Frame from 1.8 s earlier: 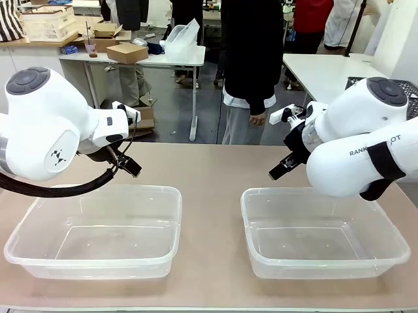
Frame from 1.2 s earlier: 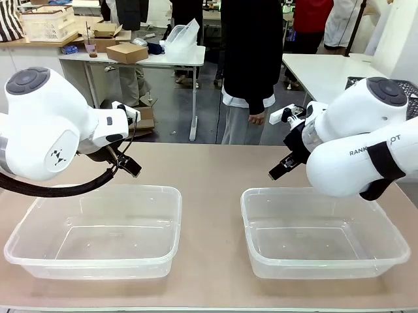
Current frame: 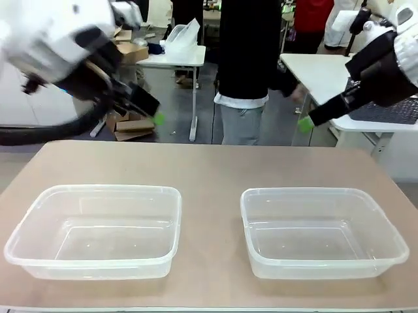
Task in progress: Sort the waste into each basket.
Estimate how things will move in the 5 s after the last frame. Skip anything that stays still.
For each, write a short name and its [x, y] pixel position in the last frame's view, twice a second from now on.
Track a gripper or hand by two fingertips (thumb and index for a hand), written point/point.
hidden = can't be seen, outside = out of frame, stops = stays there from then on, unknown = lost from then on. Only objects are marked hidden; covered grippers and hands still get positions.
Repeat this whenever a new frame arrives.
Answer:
dark gray perforated basket: [385, 101] [353, 102] [321, 103] [344, 134] [349, 153] [351, 161] stops
crushed red can: hidden hidden hidden [316, 114] [320, 141] [322, 151] hidden [329, 143] hidden hidden hidden
hand on the left: outside outside [306, 103]/[304, 115] [356, 124]/[354, 136] [340, 111]/[343, 122] [291, 109]/[295, 117] [311, 137]/[312, 148] [333, 140]/[330, 153] outside outside outside
hand on the right: [294, 98]/[302, 100] [308, 94]/[316, 96] [322, 89]/[331, 92] [343, 101]/[349, 108] [334, 107]/[339, 114] [312, 110]/[317, 116] [324, 127]/[332, 135] [344, 138]/[357, 148] outside outside outside
robot's left gripper: [159, 125]/[127, 113] [69, 6]/[64, 43] [82, 66]/[60, 90] [80, 53]/[62, 81] [80, 53]/[62, 81] [80, 53]/[62, 81] [67, 99]/[31, 111] [5, 154]/outside [8, 153]/outside [29, 175]/outside [57, 195]/[20, 206]
robot's right gripper: [329, 116]/[302, 128] [337, 102]/[329, 72] [356, 79]/[368, 28] [354, 83]/[363, 32] [357, 82]/[366, 31] [356, 82]/[365, 31] [314, 101]/[308, 56] [207, 176]/[171, 154] [210, 176]/[174, 156] [191, 222]/[153, 214] [201, 225]/[163, 220]

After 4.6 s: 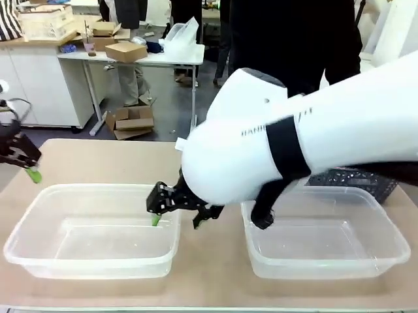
clear plastic tub: [96, 231] [96, 231] [96, 231] [96, 231] [95, 232] [93, 232] [91, 223] [90, 200] [95, 155] [108, 162] [180, 146]
crushed red can: hidden hidden [338, 166] [338, 163] [341, 159] [345, 160] [343, 162] [349, 156] [345, 158] [343, 161] [336, 162]
crushed black Pepsi can: hidden hidden hidden hidden hidden [329, 160] [329, 160] hidden [334, 143] [334, 141] hidden
hand on the left: outside outside outside outside outside [334, 148]/[330, 155] [336, 146]/[333, 155] [342, 154]/[344, 167] [326, 136]/[324, 147] [336, 136]/[330, 150] [339, 147]/[340, 161]
hand on the right: outside outside outside outside outside outside [336, 151]/[344, 158] [328, 130]/[332, 136] [342, 130]/[355, 142] [340, 137]/[358, 145] [330, 127]/[334, 132]
robot's left gripper: [35, 180]/outside [55, 192]/[18, 202] [57, 200]/[20, 207] [54, 211]/[16, 215] [45, 217]/[38, 218] [40, 220]/[39, 220] [42, 220]/[40, 220] [38, 196]/[36, 196] [40, 138]/[38, 138] [43, 151]/[41, 151] [124, 137]/[122, 138]
robot's right gripper: [192, 227]/[154, 221] [200, 226]/[162, 221] [203, 229]/[166, 224] [199, 227]/[162, 223] [176, 229]/[174, 229] [178, 229]/[169, 229] [173, 227]/[172, 227] [182, 199]/[181, 199] [198, 155]/[196, 155] [198, 162]/[197, 161] [258, 146]/[256, 146]

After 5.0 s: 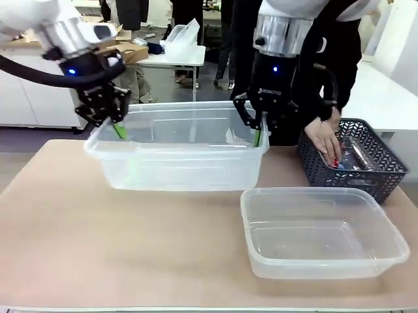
clear plastic tub: [180, 146] [194, 155] [199, 165] stops
crushed red can: [336, 162] [325, 144] [330, 130] [347, 120] [256, 100] [200, 104] [183, 176] [174, 177] [165, 178] [161, 179] [161, 179]
crushed black Pepsi can: hidden hidden [324, 147] [324, 147] [324, 147] [322, 133] [327, 104] [273, 130] [219, 156] [199, 168] [197, 169]
hand on the left: [339, 147]/[340, 161] [323, 131]/[321, 142] [323, 126]/[317, 137] [340, 104]/[333, 127] [261, 90]/[251, 116] [220, 85]/[190, 103] [221, 91]/[206, 100] [220, 98]/[200, 107] [219, 105]/[193, 115] [270, 85]/[266, 100] [241, 96]/[213, 113]
hand on the right: [330, 127]/[334, 132] [330, 126]/[339, 133] [335, 121]/[344, 140] [344, 115]/[357, 122] [324, 119]/[331, 130] [324, 120]/[332, 129] [327, 100]/[339, 106] [327, 111]/[340, 118] [327, 122]/[340, 130] outside outside
robot's left gripper: [124, 137]/[122, 138] [139, 143]/[138, 144] [136, 153]/[134, 153] [137, 157]/[135, 158] stops
robot's right gripper: [258, 146]/[256, 146] [267, 159]/[266, 159] [262, 164]/[261, 164] [263, 168]/[262, 168] stops

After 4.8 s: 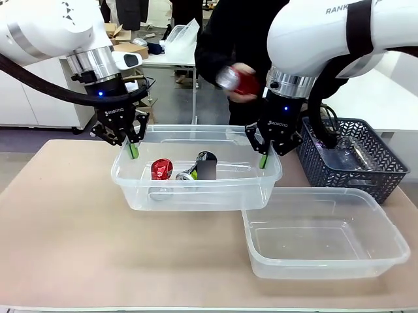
clear plastic tub: [197, 168] [197, 168] [197, 168] [197, 168] [197, 168] [200, 144] [204, 120] [203, 116] [203, 116] [204, 117] [205, 119]
crushed red can: [161, 179] [161, 179] [160, 181] [160, 181] [160, 181] [164, 158] [169, 133] stops
crushed black Pepsi can: [198, 168] [197, 170] [194, 168] [193, 167] [192, 167] [198, 144] [198, 122] stops
crushed red can: [238, 81] [210, 147] [249, 181] [251, 181] [252, 181] [253, 156] [252, 133] stops
hand on the left: [249, 70]/[231, 93] [230, 135]/[187, 142] [223, 108]/[234, 110] [183, 103]/[189, 124] [161, 99]/[164, 132] [162, 93]/[165, 129] [161, 80]/[163, 115] [161, 80]/[161, 114] [161, 81]/[161, 114] [162, 81]/[162, 115] [164, 83]/[162, 117]
hand on the right: outside [321, 100]/[327, 106] outside outside [263, 98]/[255, 126] [263, 99]/[248, 131] [258, 89]/[253, 117] [256, 87]/[254, 114] [255, 87]/[254, 114] [255, 87]/[255, 115] [253, 89]/[257, 117]
robot's left gripper: [137, 157]/[135, 157] [137, 157]/[135, 157] [137, 157]/[135, 157] [137, 157]/[135, 157] [137, 157]/[135, 157] [139, 144]/[138, 145] [152, 108]/[150, 108] [153, 110]/[152, 111] [153, 109]/[152, 110] [153, 109]/[151, 110] [157, 100]/[144, 103]
robot's right gripper: [263, 168]/[262, 167] [263, 168]/[262, 167] [263, 168]/[262, 167] [263, 168]/[262, 167] [263, 168]/[262, 167] [264, 154]/[262, 154] [263, 120]/[262, 120] [260, 121]/[259, 121] [260, 120]/[259, 120] [260, 120]/[259, 120] [266, 110]/[254, 107]

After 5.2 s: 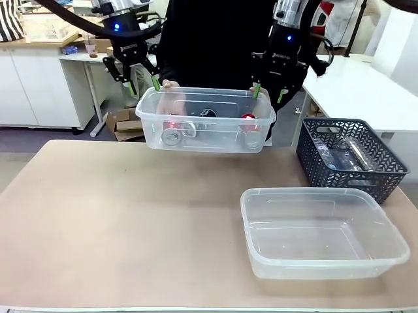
clear plastic tub: [206, 120] [208, 121] [208, 123] [208, 124] [207, 125] [210, 120] [146, 132] [83, 145] [57, 152] [57, 155] [57, 155]
crushed red can: [172, 132] [175, 132] [175, 133] [176, 135] [176, 137] [179, 132] [121, 146] [62, 161] [39, 172] [38, 181] [38, 183]
crushed black Pepsi can: [199, 122] [201, 124] [201, 125] [201, 126] [200, 127] [203, 121] [152, 130] [100, 138] [80, 144] [80, 147] [80, 148]
crushed red can: [251, 131] [253, 132] [253, 133] [253, 134] [251, 135] [253, 130] [182, 129] [111, 129] [81, 132] [80, 137] [80, 138]
hand on the left: [165, 84]/[162, 119] [166, 86]/[163, 121] [167, 87]/[164, 122] [167, 88]/[164, 123] [166, 92]/[163, 124] [168, 87]/[167, 119] [126, 99]/[122, 120] [84, 112]/[77, 121] outside outside [265, 100]/[261, 111]
hand on the right: [251, 89]/[259, 118] [253, 90]/[261, 119] [252, 93]/[261, 121] [252, 93]/[260, 121] [249, 92]/[256, 121] [250, 87]/[258, 115] [247, 101]/[253, 122] [245, 115]/[248, 128] [253, 120]/[253, 129] [269, 120]/[266, 125] [320, 110]/[332, 117]
robot's left gripper: [161, 86]/[131, 93] [160, 91]/[129, 98] [161, 91]/[129, 99] [161, 91]/[129, 98] [165, 81]/[130, 88] [149, 137]/[106, 140] [157, 136]/[114, 141] [234, 213]/[194, 221] [239, 211]/[201, 219] [256, 213]/[220, 221] [263, 225]/[227, 230]
robot's right gripper: [282, 100]/[251, 93] [286, 104]/[254, 96] [285, 104]/[253, 97] [285, 104]/[253, 97] [326, 85]/[289, 71] outside/[394, 145] outside/[388, 146] outside/[381, 187] outside/[384, 184] [406, 209]/[365, 200] [385, 226]/[350, 222]

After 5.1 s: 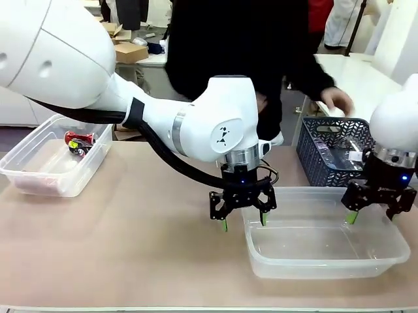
clear plastic tub: [322, 233] [321, 233] [320, 234] [322, 233] [324, 221] [303, 174] [236, 161] [203, 161] [213, 169] stops
hand on the left: [265, 100]/[261, 111] [305, 117]/[302, 129] [346, 134]/[344, 147] [338, 138]/[341, 147] [328, 141]/[330, 155] [328, 144]/[330, 161] [327, 142]/[328, 161] [326, 139]/[325, 155] [332, 139]/[333, 152] [336, 141]/[334, 158] [324, 143]/[319, 160]
hand on the right: [332, 108]/[347, 115] [338, 122]/[355, 131] [344, 136]/[362, 147] [339, 137]/[354, 146] [331, 132]/[358, 144] [332, 128]/[346, 148] [332, 132]/[348, 145] [334, 133]/[352, 143] [339, 131]/[357, 144] [335, 133]/[356, 149] [334, 142]/[355, 150]
robot's left gripper: [263, 225]/[227, 229] [246, 229]/[243, 230] [243, 229]/[242, 230] [245, 229]/[244, 229] [245, 218]/[244, 218] [210, 175]/[208, 175] [123, 145]/[121, 146] [131, 159]/[129, 159] [146, 167]/[144, 167] stops
robot's right gripper: [385, 226]/[350, 223] [369, 225]/[367, 225] [376, 226]/[367, 226] [373, 227]/[371, 227] [385, 224]/[383, 224] [383, 167]/[381, 167] [293, 141]/[291, 141] [281, 155]/[278, 155] [284, 162]/[282, 161] [279, 162]/[277, 162] [280, 162]/[278, 162]

